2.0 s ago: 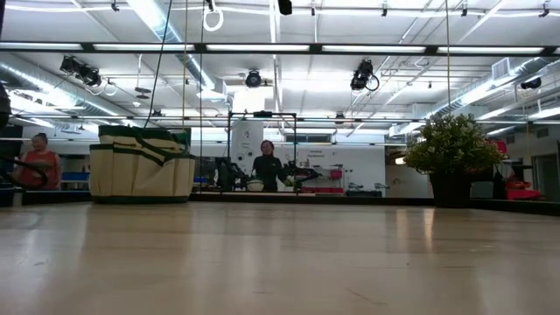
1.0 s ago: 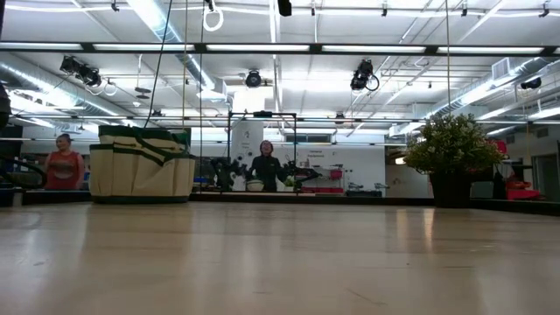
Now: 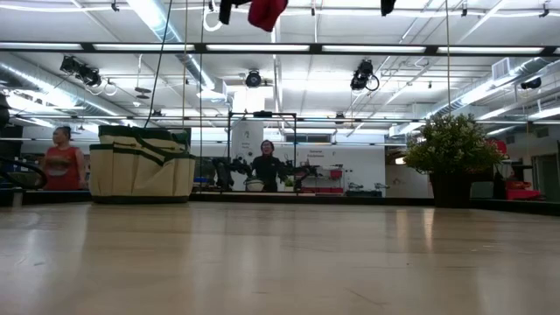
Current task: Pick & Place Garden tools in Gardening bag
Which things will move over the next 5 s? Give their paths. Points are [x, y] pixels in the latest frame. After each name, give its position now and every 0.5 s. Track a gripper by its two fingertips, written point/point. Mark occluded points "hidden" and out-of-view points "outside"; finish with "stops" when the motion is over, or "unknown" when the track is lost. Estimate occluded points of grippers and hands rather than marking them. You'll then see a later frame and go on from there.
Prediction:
red and black gardening glove: [269, 5] [224, 33] [194, 52] [163, 70] [143, 85] [140, 94] [142, 104] [141, 111] [143, 119] [146, 123] [149, 123]
robot's left gripper: outside [233, 36]/[235, 32] [196, 62]/[199, 59] [161, 79]/[164, 78] [143, 90]/[147, 90] [145, 103]/[148, 103] [144, 116]/[149, 116] [134, 121]/[143, 122] [130, 120]/[149, 121] [149, 115]/[166, 112] [191, 90]/[198, 84]

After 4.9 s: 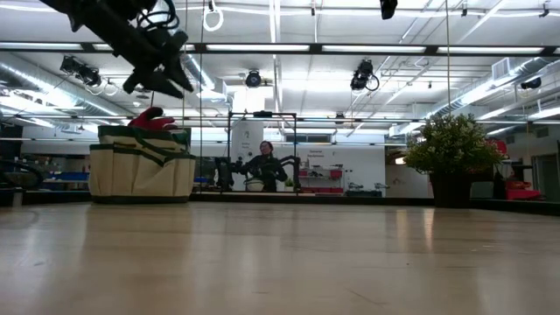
robot's left gripper: [182, 99]/[191, 93] [214, 59]/[215, 56] [217, 51]/[218, 50] stops
robot's right gripper: outside outside outside outside outside outside [403, 30]/[403, 31] [421, 65]/[421, 65] [436, 68]/[436, 68] [445, 70]/[444, 71] [448, 74]/[447, 75]

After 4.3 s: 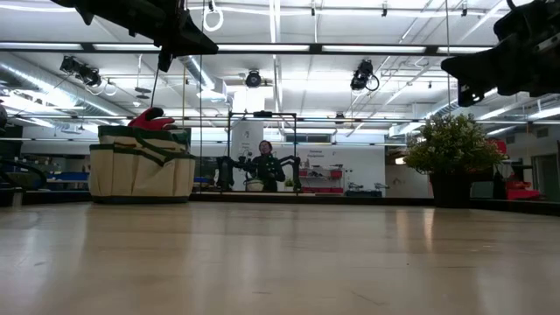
robot's left gripper: [217, 52]/[218, 50] [217, 52]/[218, 50] [217, 52]/[218, 50] [217, 52]/[218, 50] [217, 52]/[218, 50] [220, 37]/[221, 35] outside outside outside outside outside

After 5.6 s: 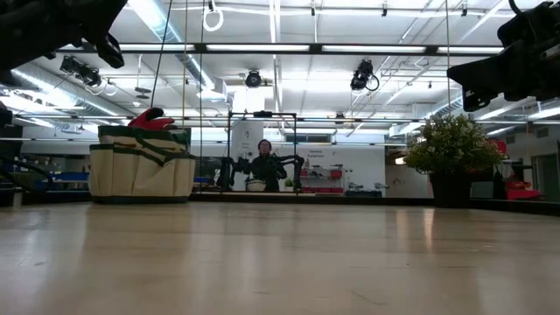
robot's left gripper: outside [138, 21]/[135, 18] [138, 54]/[135, 51] [136, 72]/[133, 69] [137, 65]/[134, 62] stops

